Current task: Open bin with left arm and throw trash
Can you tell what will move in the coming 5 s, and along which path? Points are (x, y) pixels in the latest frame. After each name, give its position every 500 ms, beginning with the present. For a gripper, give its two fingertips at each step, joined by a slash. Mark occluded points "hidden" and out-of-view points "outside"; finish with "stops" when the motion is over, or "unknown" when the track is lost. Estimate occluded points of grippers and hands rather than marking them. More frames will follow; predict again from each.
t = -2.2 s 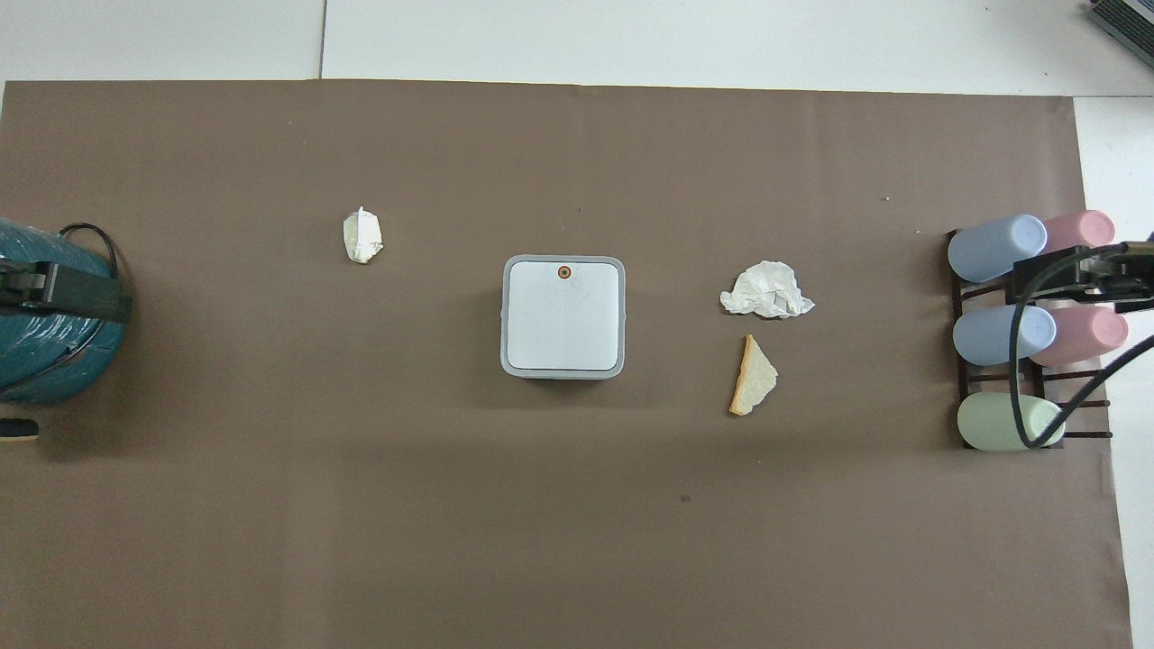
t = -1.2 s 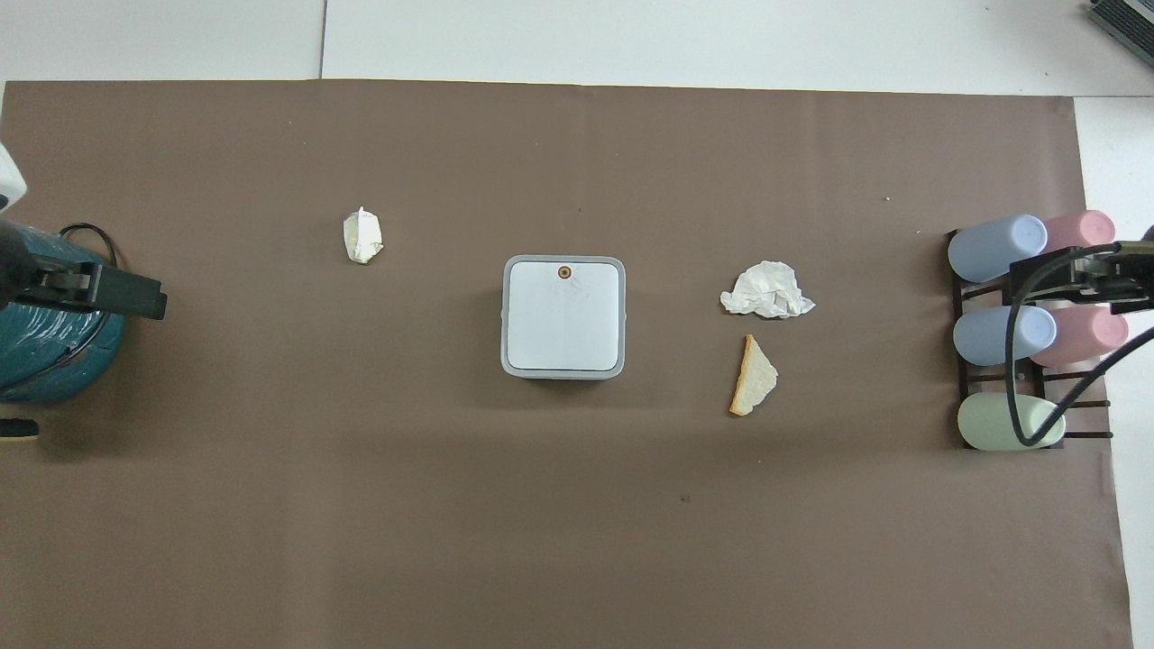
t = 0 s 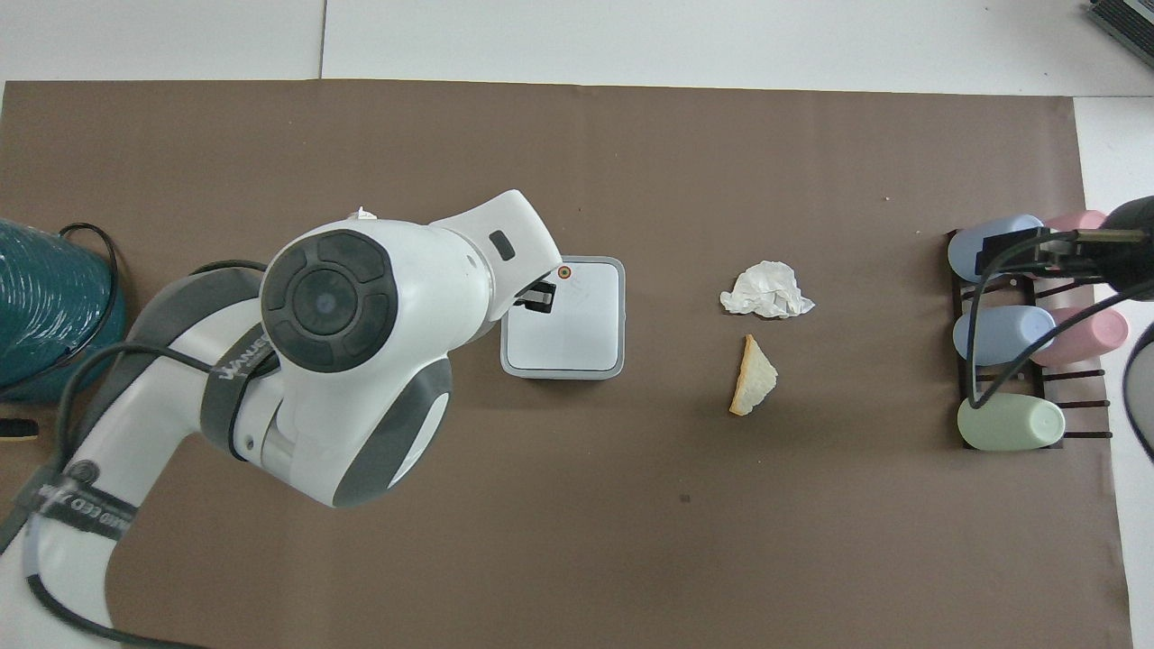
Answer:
large crumpled white tissue: (766, 290) (766, 290) (766, 290) (770, 289) (768, 277) (742, 257) (615, 259) (566, 289) (575, 314) stops
robot's left gripper: (509, 276)/(508, 276) (554, 273)/(553, 273) (558, 275)/(557, 275) (540, 295)/(540, 295) (467, 306)/(466, 306) (402, 254)/(374, 254) (418, 232)/(364, 232) (413, 231)/(358, 228) (394, 232)/(340, 229) (375, 231)/(352, 230) (371, 221)/(364, 221)
robot's right gripper: (1078, 270)/(984, 262) (877, 257)/(806, 266) (790, 266)/(732, 285) (782, 273)/(737, 292) (764, 285)/(758, 287) (734, 240)/(727, 240) (605, 241)/(599, 237) (571, 283)/(551, 273) (596, 288)/(534, 257) (759, 246)/(687, 233) (801, 359)/(736, 342)

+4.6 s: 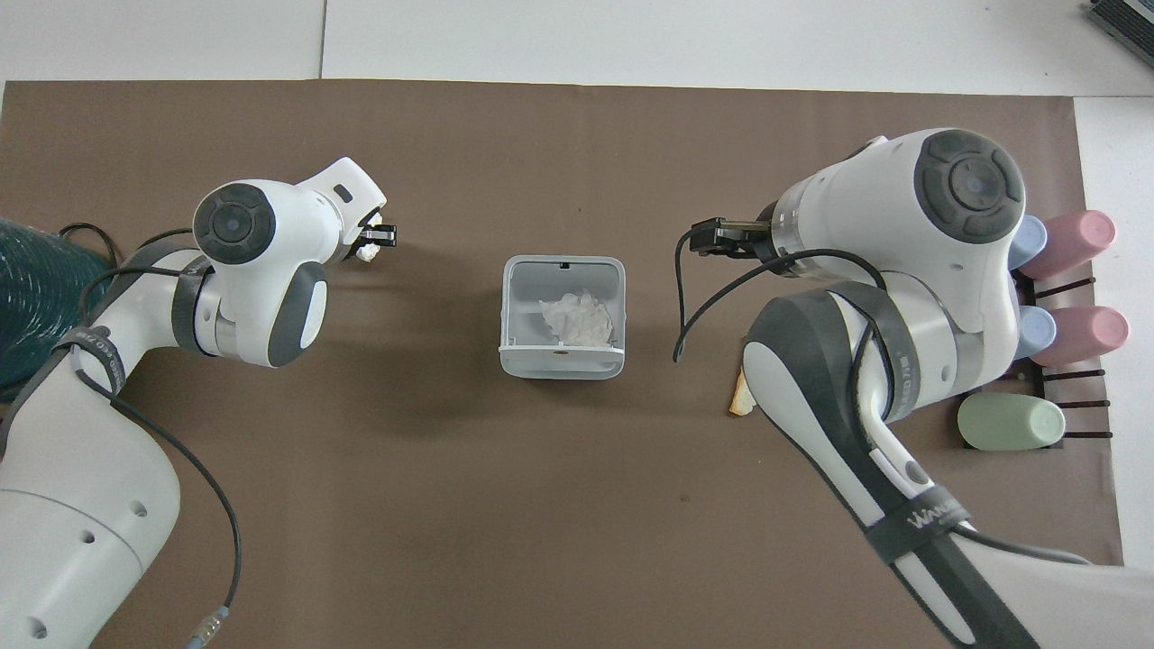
small white paper wad: (364, 234) (376, 234) (457, 282) hidden hidden (543, 337) stops
triangular bread piece: (752, 375) (752, 375) (752, 375) (752, 375) (746, 369) (745, 325) (675, 289) (580, 287) (572, 295) (561, 313) (554, 318)
robot's left gripper: (372, 231)/(359, 230) (370, 217)/(364, 216) (440, 265)/(432, 264) (550, 322)/(538, 320) (584, 329)/(521, 318) (497, 290)/(421, 289) (339, 259)/(255, 263) (222, 266)/(122, 263) (208, 283)/(104, 279) stops
robot's right gripper: (780, 257)/(708, 249) (798, 377)/(735, 355) (780, 397)/(725, 366) (769, 391)/(718, 360) (749, 385)/(732, 374) (757, 343)/(749, 339) (685, 290)/(676, 287) (589, 301)/(581, 299) (582, 314)/(571, 311) (605, 320)/(551, 304) (622, 303)/(552, 284)

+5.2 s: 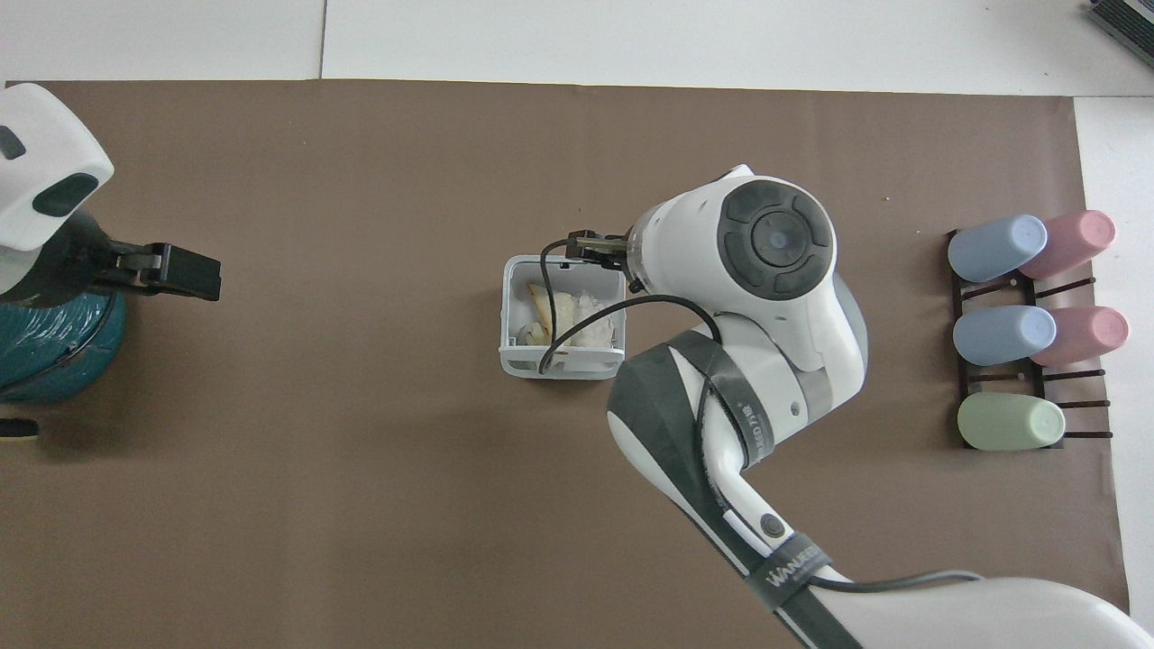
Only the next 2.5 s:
robot's right gripper: (661, 268)/(587, 255) (862, 201)/(779, 186) (1077, 265)/(976, 251) (1148, 325)/(1045, 315) (1137, 334)/(1032, 327) (1132, 336)/(1028, 330)

